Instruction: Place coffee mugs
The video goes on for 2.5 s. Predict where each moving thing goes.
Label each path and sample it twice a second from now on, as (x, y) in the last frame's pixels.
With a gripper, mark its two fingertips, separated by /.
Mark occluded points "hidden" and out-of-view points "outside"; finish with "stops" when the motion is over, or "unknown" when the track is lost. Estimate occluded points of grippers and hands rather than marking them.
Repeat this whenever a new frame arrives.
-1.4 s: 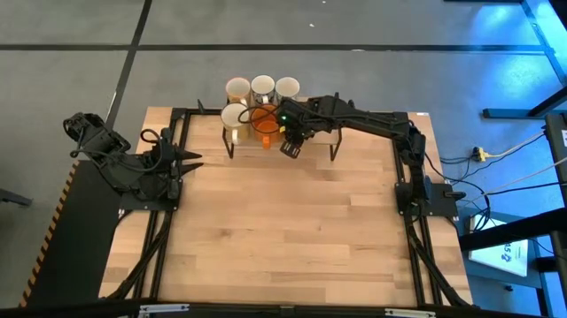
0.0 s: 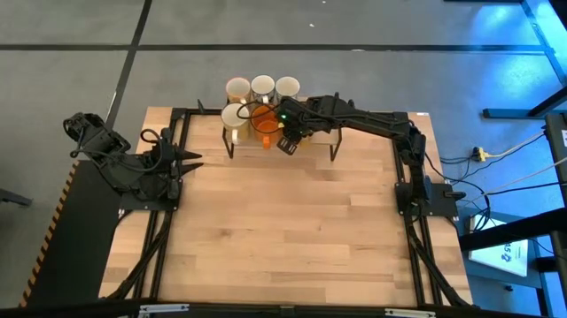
robot's left gripper: (204, 157)/(205, 164) (204, 155)/(205, 162) (211, 186)/(210, 187) (230, 183)/(230, 183) (229, 168)/(229, 168) (228, 171)/(228, 171)
robot's right gripper: (289, 133)/(293, 127) (283, 130)/(287, 123) (287, 158)/(287, 156) (338, 166)/(338, 166) (357, 167)/(357, 167) (361, 185)/(361, 185)

